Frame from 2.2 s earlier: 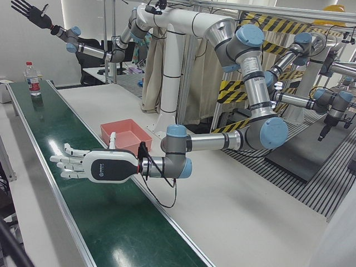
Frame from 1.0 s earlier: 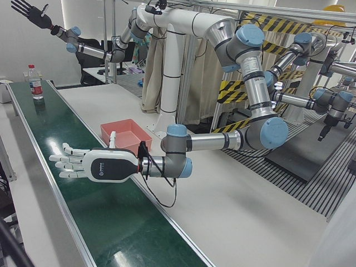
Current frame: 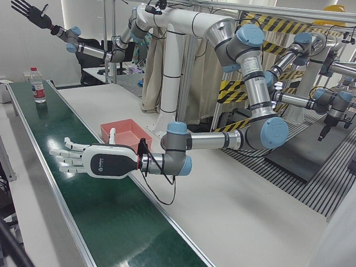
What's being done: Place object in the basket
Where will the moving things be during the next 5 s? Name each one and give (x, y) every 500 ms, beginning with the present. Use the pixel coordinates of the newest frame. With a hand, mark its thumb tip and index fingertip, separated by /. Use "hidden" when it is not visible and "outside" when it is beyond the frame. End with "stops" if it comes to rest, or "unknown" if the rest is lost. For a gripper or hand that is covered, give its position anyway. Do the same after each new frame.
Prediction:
clear plastic bottle with red cap: (37, 86) (38, 88) (40, 89) (41, 91) (42, 93) (44, 95) (45, 97) (47, 99) (48, 101) (50, 103) (51, 105)
right white robot hand: (113, 129)/(67, 139) (113, 129)/(67, 138) (111, 131)/(67, 140) (110, 133)/(67, 142) stops

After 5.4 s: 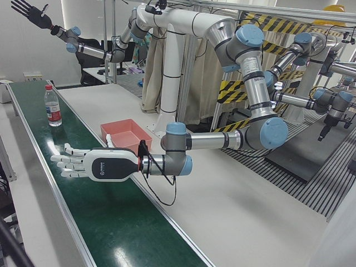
clear plastic bottle with red cap: (52, 107) (54, 109) (56, 112) (58, 115) (60, 117) (63, 120) (65, 123) (67, 126) (69, 130) (72, 131) (77, 130)
right white robot hand: (108, 135)/(67, 144) (109, 135)/(67, 144) (108, 133)/(67, 142) (102, 128)/(60, 135) (97, 122)/(54, 128) (93, 121)/(51, 127) (91, 123)/(51, 128) (88, 125)/(51, 130) (87, 123)/(50, 127) (85, 120)/(51, 124) (81, 118)/(55, 121)

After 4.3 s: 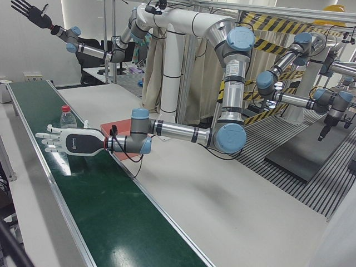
clear plastic bottle with red cap: (70, 131) (75, 130) (80, 130) (85, 127) (94, 115) (105, 107) (116, 100) (127, 93) (131, 110) (135, 126) (137, 140)
right white robot hand: (86, 121)/(50, 126) (83, 119)/(53, 123) (80, 117)/(57, 120) (78, 113)/(62, 115) (88, 101)/(72, 103) (100, 94)/(86, 96) (112, 88)/(99, 89) (124, 81)/(112, 82) (127, 76)/(110, 81) (129, 70)/(108, 80) (131, 66)/(106, 79)

